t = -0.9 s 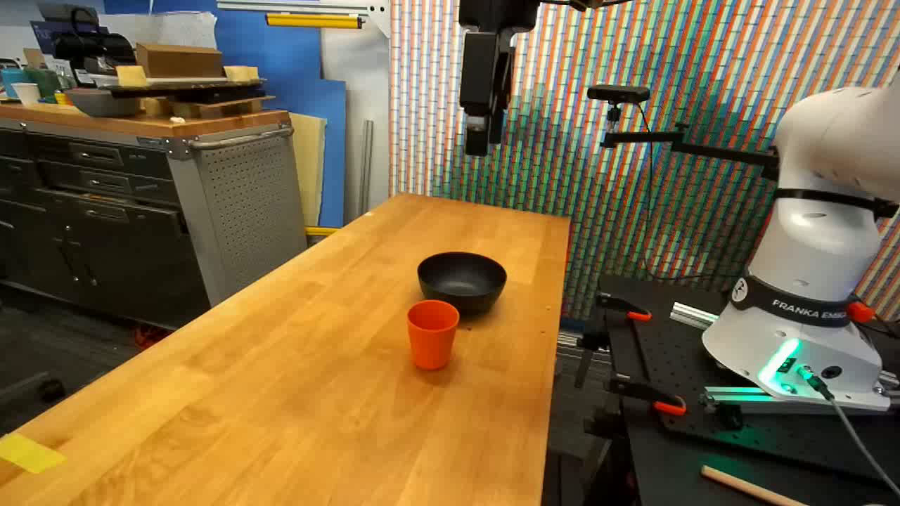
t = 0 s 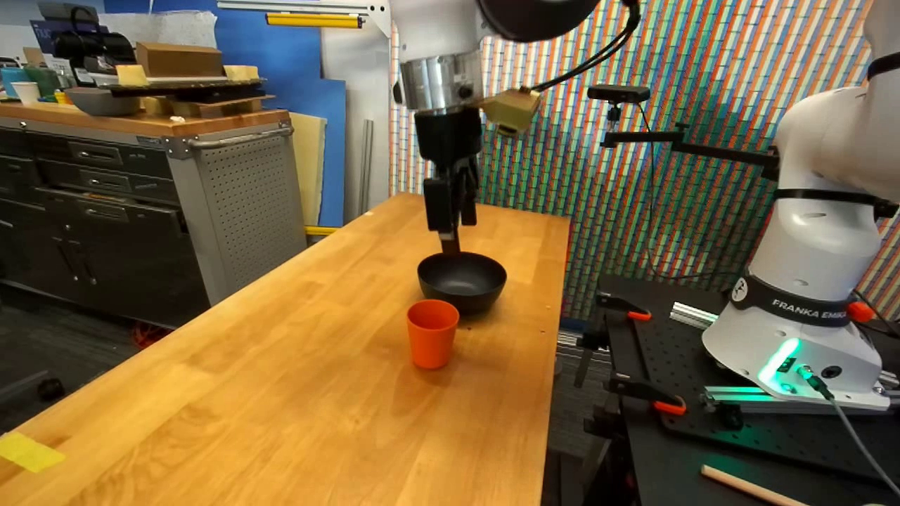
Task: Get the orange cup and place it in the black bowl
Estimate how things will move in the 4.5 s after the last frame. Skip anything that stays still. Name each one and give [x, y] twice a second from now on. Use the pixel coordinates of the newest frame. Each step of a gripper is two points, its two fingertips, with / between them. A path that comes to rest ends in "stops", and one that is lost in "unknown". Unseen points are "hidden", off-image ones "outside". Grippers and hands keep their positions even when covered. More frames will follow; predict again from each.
orange cup: [433, 335] [433, 335] [433, 335] [431, 336] [428, 335] [442, 310] [457, 285] [469, 266] [470, 272] [472, 278]
black robot gripper: [451, 254]/[470, 225] [445, 283]/[460, 256] [439, 312]/[451, 287] [435, 329]/[443, 311] [437, 319]/[441, 315] [452, 295]/[456, 292] [467, 271]/[471, 269] [477, 249]/[484, 247] [467, 238]/[487, 229] [456, 227]/[490, 212]

